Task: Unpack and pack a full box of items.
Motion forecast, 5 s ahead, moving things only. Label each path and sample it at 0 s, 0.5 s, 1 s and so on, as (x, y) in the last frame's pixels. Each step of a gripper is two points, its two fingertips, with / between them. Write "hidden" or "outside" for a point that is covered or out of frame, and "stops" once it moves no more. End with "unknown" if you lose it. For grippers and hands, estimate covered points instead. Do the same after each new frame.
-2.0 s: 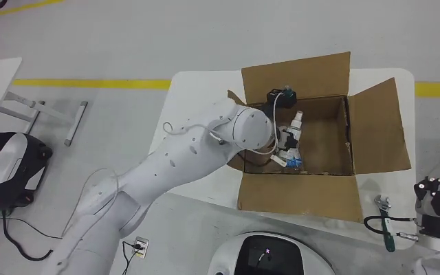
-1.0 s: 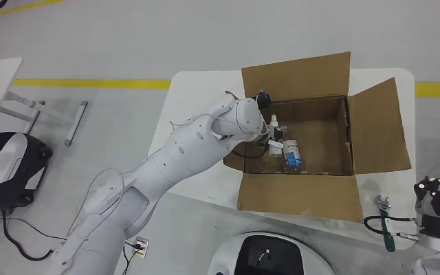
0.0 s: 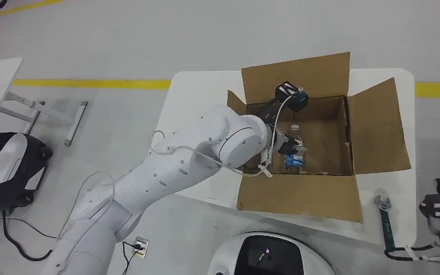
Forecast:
left gripper: (307, 150)/(269, 136) (294, 130)/(261, 121) (276, 114)/(245, 109) (267, 108)/(237, 104) stops
right gripper: (423, 203)/(439, 194) (418, 218)/(439, 207) (404, 226)/(426, 213) (393, 227)/(415, 214) (389, 225)/(411, 215) (385, 224)/(406, 217) (382, 223)/(403, 218) (380, 223)/(399, 220) (378, 223)/(396, 221) stops

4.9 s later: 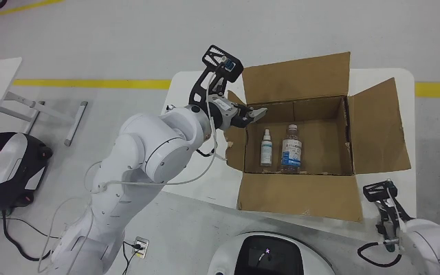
green-handled adjustable wrench: (386, 223) (386, 223) (385, 222) (403, 218) (414, 198) (409, 202) (400, 204) (389, 193) (372, 159) (347, 133) (338, 127)
left gripper: (267, 109)/(237, 104) (267, 109)/(237, 104) (267, 109)/(237, 104) (267, 109)/(237, 104) (267, 109)/(237, 104) (258, 101)/(227, 99) (249, 94)/(217, 95) (244, 93)/(212, 93) stops
right gripper: (378, 223)/(395, 221) (380, 222)/(391, 220) (380, 220)/(389, 219) (397, 214)/(406, 213) (407, 196)/(415, 192) (403, 202)/(411, 198) (394, 206)/(403, 201) (384, 197)/(391, 190) (366, 163)/(375, 156) (342, 134)/(351, 130) (333, 127)/(342, 125)

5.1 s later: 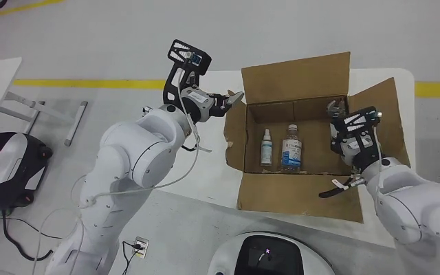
green-handled adjustable wrench: (337, 126) (323, 141) (318, 140) (319, 142) (320, 143) (320, 143) (320, 143) (320, 143) hidden hidden hidden
left gripper: (243, 93)/(211, 93) (243, 93)/(211, 93) (243, 93)/(211, 93) (243, 93)/(211, 93) (243, 93)/(211, 93) (243, 93)/(211, 93) (235, 99)/(200, 97) (219, 119)/(189, 112) (235, 129)/(212, 117) (257, 135)/(238, 120) (275, 138)/(257, 123)
right gripper: (332, 126)/(341, 124) (319, 139)/(328, 137) (313, 138)/(322, 136) (302, 133)/(328, 125) (318, 127)/(343, 117) (389, 125)/(398, 119) outside (408, 137)/(417, 133) (361, 136)/(369, 132) (338, 133)/(345, 129) (369, 129)/(377, 125)

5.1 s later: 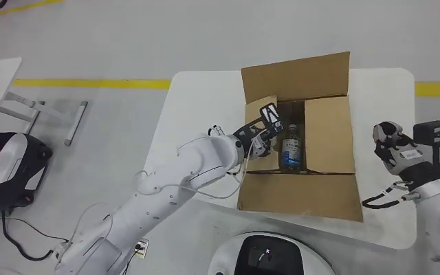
brown cardboard box: (301, 137) (301, 137) (301, 137) (301, 137) (301, 137) (301, 137) (301, 137) (301, 136) (300, 135) (293, 133) (289, 138)
clear bottle with blue and white label: (291, 148) (291, 148) (291, 148) (291, 148) (291, 148) (291, 148) (292, 148) (292, 148) (293, 147) (288, 154) (288, 163)
left gripper: (279, 138)/(261, 124) (278, 142)/(263, 126) (277, 139)/(259, 124) (268, 142)/(242, 123) (252, 163)/(230, 131) (245, 186)/(237, 143) (245, 195)/(243, 155) (248, 193)/(249, 168) (252, 191)/(255, 181) (250, 191)/(252, 187) (250, 194)/(248, 189)
right gripper: (375, 129)/(384, 124) (368, 132)/(376, 127) (362, 132)/(370, 127) (356, 131)/(365, 126) (349, 131)/(357, 126) (343, 132)/(352, 127) (342, 134)/(351, 129) (345, 137)/(353, 132) (347, 140)/(355, 135) (364, 137)/(372, 132) (380, 136)/(388, 131)

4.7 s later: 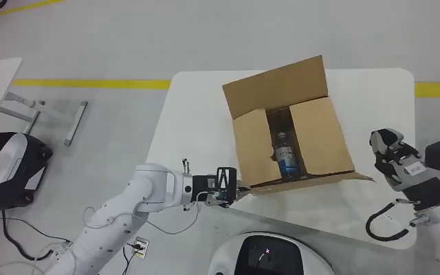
brown cardboard box: (289, 132) (289, 142) (289, 138) (289, 137) (289, 137) (289, 137) (292, 138) (295, 138) (298, 138) (300, 140) (302, 142)
clear bottle with blue and white label: (286, 157) (289, 167) (289, 163) (288, 163) (287, 163) (287, 163) (289, 163) (291, 163) stops
left gripper: (250, 192)/(250, 188) (250, 196)/(247, 189) (257, 180)/(247, 153) (259, 162)/(237, 139) (256, 157)/(236, 136) (244, 148)/(222, 128) (242, 145)/(223, 127) (242, 145)/(229, 129) (243, 144)/(234, 131) (239, 146)/(223, 130) (235, 147)/(212, 128)
right gripper: (372, 135)/(380, 131) (386, 136)/(394, 131) (376, 136)/(384, 131) (361, 134)/(370, 129) (333, 137)/(341, 132) (336, 131)/(344, 126) (344, 137)/(352, 132) (350, 147)/(357, 142) (355, 157)/(363, 152) (366, 128)/(374, 123) (376, 98)/(384, 93)

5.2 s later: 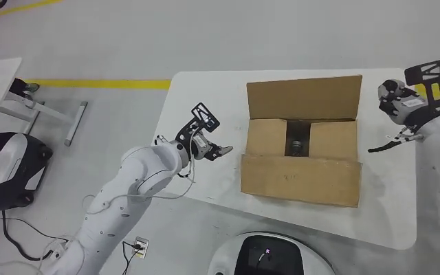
brown cardboard box: (302, 142) (301, 147) (299, 153) (297, 157) (295, 156) (293, 156) (292, 156) (292, 156) (296, 156) (302, 155) (307, 155)
left gripper: (233, 147)/(208, 128) (237, 151)/(213, 130) (241, 154)/(218, 131) (245, 156)/(224, 133) (247, 152)/(231, 135) (249, 149)/(239, 137) (240, 153)/(224, 136) (229, 167)/(213, 148) (229, 168)/(213, 148) (231, 165)/(214, 145) (233, 162)/(215, 141)
right gripper: (380, 87)/(388, 82) (367, 101)/(374, 96) (354, 115)/(360, 109) (340, 127)/(345, 121) (324, 130)/(330, 124) (308, 133)/(315, 128) (299, 140)/(305, 136) (299, 140)/(306, 136) (303, 139)/(309, 135) (306, 137)/(313, 133) (310, 136)/(316, 132)

